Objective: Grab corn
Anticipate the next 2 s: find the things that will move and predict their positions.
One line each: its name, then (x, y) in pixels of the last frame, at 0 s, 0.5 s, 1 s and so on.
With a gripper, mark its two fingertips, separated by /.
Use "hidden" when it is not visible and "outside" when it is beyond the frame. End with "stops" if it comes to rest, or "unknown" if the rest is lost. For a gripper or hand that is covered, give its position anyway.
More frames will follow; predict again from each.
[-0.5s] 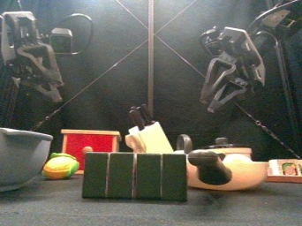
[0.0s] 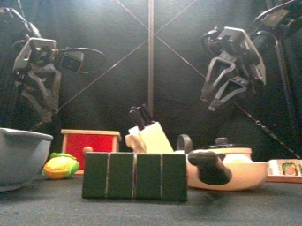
left gripper: (55, 112)/(47, 122) (67, 137)/(54, 141) (74, 157)/(57, 157) (69, 171)/(58, 168) (66, 177)/(62, 172)
right gripper: (203, 100)/(211, 110) (207, 105)/(215, 115) (210, 109)/(217, 117) (211, 111)/(218, 119) (211, 113)/(218, 121)

